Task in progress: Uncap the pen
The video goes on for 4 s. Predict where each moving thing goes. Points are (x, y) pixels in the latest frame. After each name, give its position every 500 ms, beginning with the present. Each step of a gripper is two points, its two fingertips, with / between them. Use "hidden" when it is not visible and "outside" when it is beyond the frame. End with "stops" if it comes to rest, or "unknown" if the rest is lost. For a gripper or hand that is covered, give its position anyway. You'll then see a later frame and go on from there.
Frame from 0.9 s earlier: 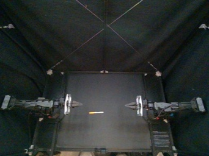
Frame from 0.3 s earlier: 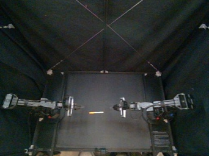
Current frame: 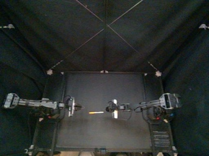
white pen body: (98, 112) (98, 112) (98, 112) (98, 113) (95, 108) (95, 106) (95, 106) (96, 106) (98, 106)
orange pen cap: (92, 113) (92, 113) (92, 113) (92, 112) (89, 108) (88, 105) stops
left gripper: (85, 107)/(85, 108) (83, 103)/(83, 113) (83, 103)/(83, 113) (83, 103)/(83, 113) (83, 103)/(83, 112) (88, 102)/(88, 112) (88, 103)/(88, 108) (87, 104)/(87, 106) (87, 104)/(87, 106)
right gripper: (104, 109)/(104, 110) (102, 110)/(102, 115) (99, 111)/(99, 115) (99, 112)/(99, 114) (98, 108)/(98, 110) (98, 105)/(98, 107) (98, 105)/(98, 107) (99, 105)/(99, 107) (102, 105)/(102, 107)

